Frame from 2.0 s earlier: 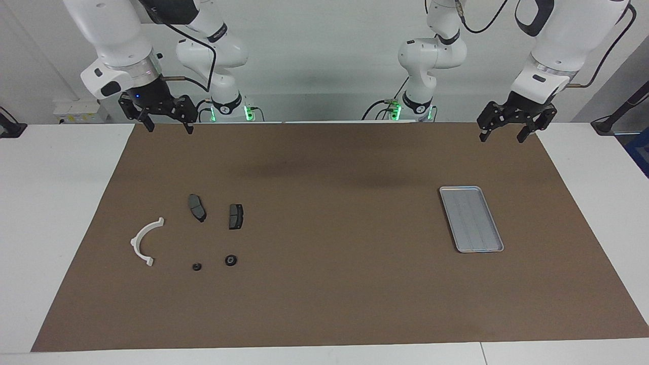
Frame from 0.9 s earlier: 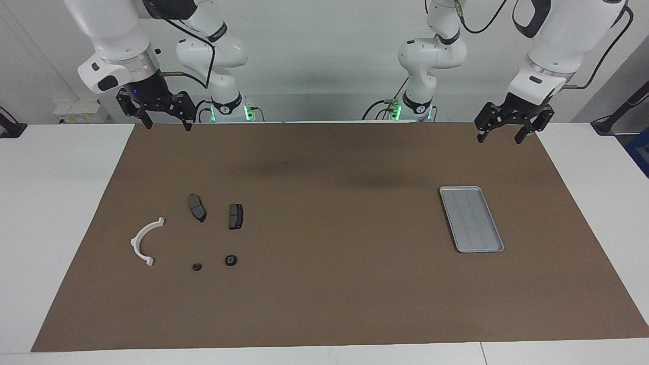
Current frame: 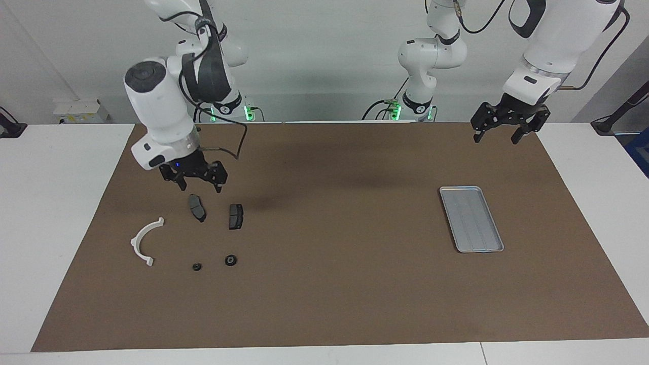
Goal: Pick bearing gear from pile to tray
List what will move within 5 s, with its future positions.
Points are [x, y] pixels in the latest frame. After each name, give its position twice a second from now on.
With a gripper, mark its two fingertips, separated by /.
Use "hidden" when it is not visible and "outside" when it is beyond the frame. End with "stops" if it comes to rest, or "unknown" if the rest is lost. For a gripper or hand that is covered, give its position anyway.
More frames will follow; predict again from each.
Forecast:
larger black bearing gear: [231, 261] [231, 261] [231, 261] [231, 261] [231, 261] [231, 256] [249, 228] [308, 188] [349, 188] [355, 207] [350, 213]
robot's right gripper: [186, 188]/[218, 190] [205, 233]/[234, 237] [220, 254]/[246, 262] [221, 257]/[246, 264] [228, 262]/[239, 265] [228, 262]/[238, 265] [233, 233]/[244, 235] [306, 179]/[316, 184] [351, 178]/[360, 183] [350, 206]/[358, 212] [346, 213]/[354, 218]

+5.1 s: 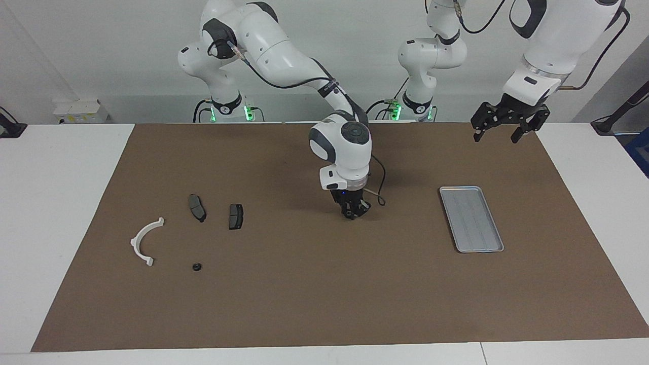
larger black bearing gear: [349, 214] [347, 214] [347, 214] [347, 214] [347, 214] [347, 214] [347, 214] [350, 214] [361, 214] [460, 180] [468, 194]
smaller black bearing gear: [197, 267] [197, 267] [197, 267] [197, 267] [197, 267] [197, 267] [197, 267] [197, 263] [199, 253] [212, 218] [295, 175]
robot's left gripper: [479, 139]/[514, 140] [481, 135]/[516, 135] [403, 164]/[433, 160] [346, 200]/[373, 194] [336, 217]/[362, 211] [335, 216]/[361, 209] [335, 216]/[359, 211] [339, 218]/[352, 215] [356, 218]/[365, 215] [466, 178]/[477, 178] [465, 194]/[476, 195]
robot's right gripper: [345, 213]/[353, 218] [312, 205]/[335, 220] [230, 221]/[260, 229] [182, 244]/[210, 253] [181, 255]/[208, 265] [183, 264]/[210, 273] [192, 269]/[203, 273] [195, 270]/[202, 272] [194, 253]/[201, 256] [203, 216]/[211, 218] [292, 173]/[299, 176]

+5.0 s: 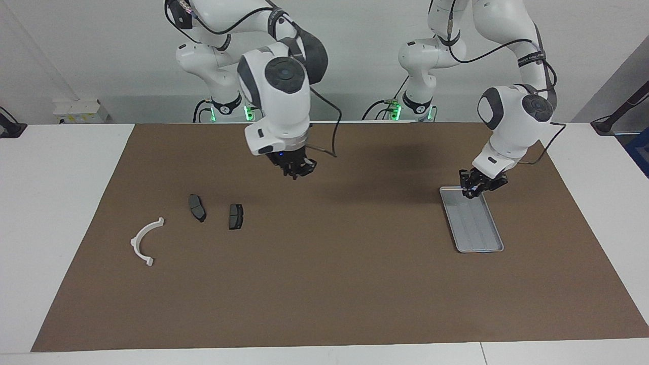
smaller black bearing gear: [293, 174] [340, 186] [347, 203] [347, 209] [347, 209] [347, 209] [347, 209] [347, 209] [347, 209] [347, 209] [360, 209]
robot's left gripper: [466, 194]/[476, 195] [463, 196]/[473, 197] [462, 195]/[471, 196] [459, 199]/[469, 200] [457, 199]/[470, 201] [432, 192]/[460, 193] [358, 186]/[385, 183] [334, 209]/[360, 204] [334, 213]/[360, 209] [338, 214]/[358, 210] [352, 214]/[359, 213]
robot's right gripper: [288, 174]/[295, 177] [336, 185]/[342, 188] [344, 207]/[349, 211] [342, 209]/[350, 214] [329, 208]/[351, 222] [290, 213]/[315, 226] [230, 208]/[261, 215] [179, 212]/[213, 210] [163, 188]/[199, 186] [154, 136]/[191, 135] [156, 131]/[193, 130]

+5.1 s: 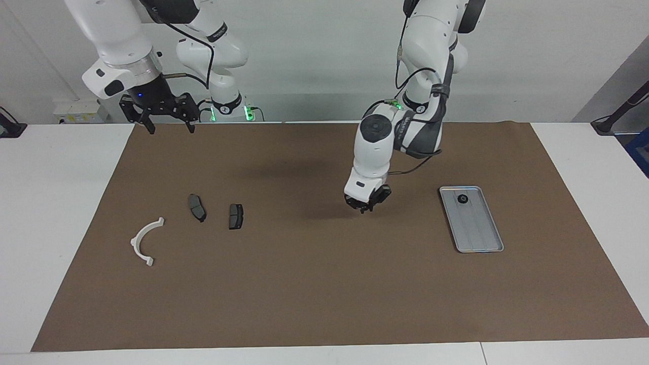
smaller black bearing gear: [363, 209] [470, 176] [484, 207] [478, 222] [472, 225] stops
robot's left gripper: [362, 212]/[369, 211] [469, 177]/[477, 177] [481, 211]/[488, 211] [477, 224]/[484, 225] [472, 227]/[479, 228] [470, 227]/[477, 228] [486, 212]/[516, 213] [530, 140]/[559, 134] [489, 122]/[521, 119] [483, 119]/[517, 118] [480, 127]/[513, 127]

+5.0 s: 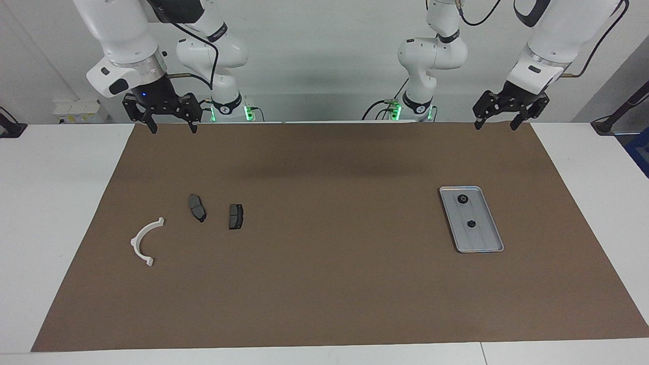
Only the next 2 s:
robot's left gripper: [480, 127]/[513, 127] [483, 122]/[516, 122] [487, 121]/[521, 121] stops

